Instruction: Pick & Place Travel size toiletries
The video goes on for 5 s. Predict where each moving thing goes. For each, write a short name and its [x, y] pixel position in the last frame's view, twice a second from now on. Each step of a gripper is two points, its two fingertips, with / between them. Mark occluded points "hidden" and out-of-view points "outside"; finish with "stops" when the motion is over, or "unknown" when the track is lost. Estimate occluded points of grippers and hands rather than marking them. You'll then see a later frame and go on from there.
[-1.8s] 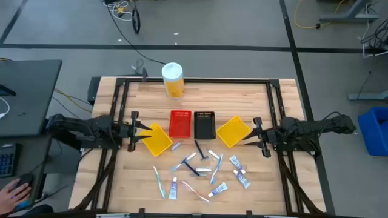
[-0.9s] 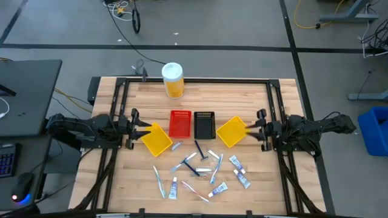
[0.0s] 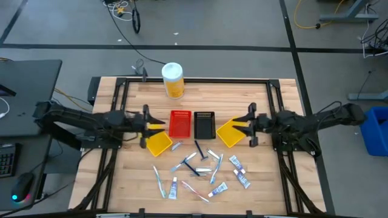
dark blue razor: [191, 168] [191, 168] [191, 168] [191, 168] [192, 167] [192, 167] [188, 160] [175, 147] [159, 137] [157, 139] [158, 140]
robot's left gripper: [167, 124]/[166, 130] [180, 143]/[179, 148] [188, 155]/[186, 162] [193, 164]/[190, 171] [190, 165]/[187, 171] [190, 166]/[189, 169] [191, 164]/[190, 165] [175, 144]/[175, 145] [155, 136]/[155, 137] stops
robot's right gripper: [231, 126]/[231, 120] [219, 137]/[219, 131] stops

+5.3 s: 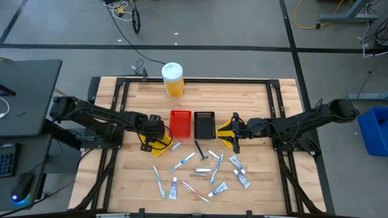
wrapped blue and white toothbrush: [184, 162] [184, 162] [184, 162] [184, 162] [183, 161] [183, 161] [182, 161] [181, 160] hidden [187, 132] [189, 130]
robot's left gripper: [159, 136]/[159, 138] [172, 134]/[172, 136] [178, 146]/[178, 148] [180, 158]/[180, 160] [184, 160]/[184, 165] [185, 156]/[186, 161] [184, 158]/[185, 162] [184, 160]/[184, 160] [181, 144]/[181, 144] [184, 132]/[184, 132] [190, 133]/[190, 133]

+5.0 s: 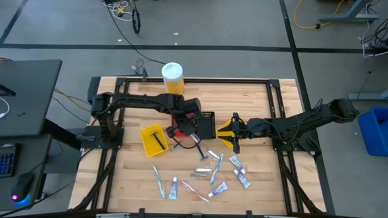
wrapped blue and white toothbrush: [189, 130] [189, 126] [187, 124] [184, 122] [183, 119] hidden hidden [182, 119] stops
robot's left gripper: [190, 133]/[190, 133] [190, 129]/[190, 129] [187, 125]/[187, 125] [187, 124]/[186, 125] [187, 120]/[184, 123] [189, 124]/[186, 126] [178, 126]/[176, 129] [173, 136]/[172, 139] [175, 139]/[176, 145] [177, 142]/[179, 147] [176, 143]/[178, 149]

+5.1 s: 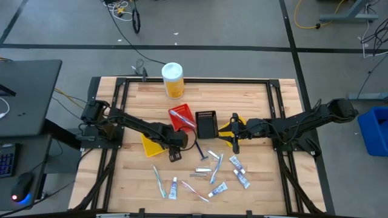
robot's left gripper: [176, 143]/[178, 149] [173, 141]/[175, 148] [169, 140]/[171, 147] [169, 139]/[170, 146] [170, 141]/[171, 145] [174, 143]/[174, 144] [193, 134]/[193, 135] [199, 129]/[199, 130] [204, 125]/[205, 126] stops
robot's right gripper: [217, 137]/[218, 131] [217, 137]/[218, 131] [217, 137]/[218, 131] [217, 137]/[218, 131] [217, 137]/[218, 131] [217, 135]/[218, 129] [213, 134]/[213, 128] [208, 130]/[209, 124] [205, 127]/[206, 121] [205, 126]/[205, 123] [205, 126]/[205, 124]

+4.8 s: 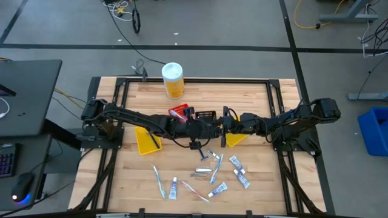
robot's left gripper: [203, 124]/[204, 126] [202, 123]/[203, 127] [202, 120]/[203, 127] [202, 120]/[203, 127] [202, 124]/[203, 130] [191, 128]/[192, 134] [178, 128]/[178, 135] [182, 135]/[183, 141] [186, 132]/[186, 138] stops
robot's right gripper: [205, 126]/[205, 124] [206, 128]/[206, 126] [211, 124]/[211, 122] [209, 124]/[210, 123] [208, 124]/[210, 120] [205, 135]/[206, 128] [210, 153]/[209, 146] [226, 169]/[225, 164] [242, 171]/[244, 166] [239, 168]/[242, 160] [239, 168]/[240, 161]

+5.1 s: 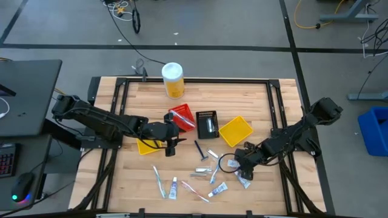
small toothpaste tube: [238, 165] [236, 160] [228, 142] [234, 132] [236, 130] stops
robot's left gripper: [186, 132]/[186, 139] [186, 134]/[186, 140] [186, 134]/[186, 140] [186, 135]/[186, 141] [186, 135]/[186, 141] [186, 135]/[186, 141] [186, 137]/[186, 143] [191, 145]/[190, 151] stops
robot's right gripper: [239, 167]/[240, 160] [237, 164]/[237, 161] [227, 145]/[228, 141] [236, 132]/[237, 129] [238, 132]/[238, 128] [234, 130]/[236, 124] [218, 134]/[218, 126] [217, 153]/[216, 145] [205, 164]/[203, 156] [205, 161]/[203, 155] [206, 157]/[204, 154]

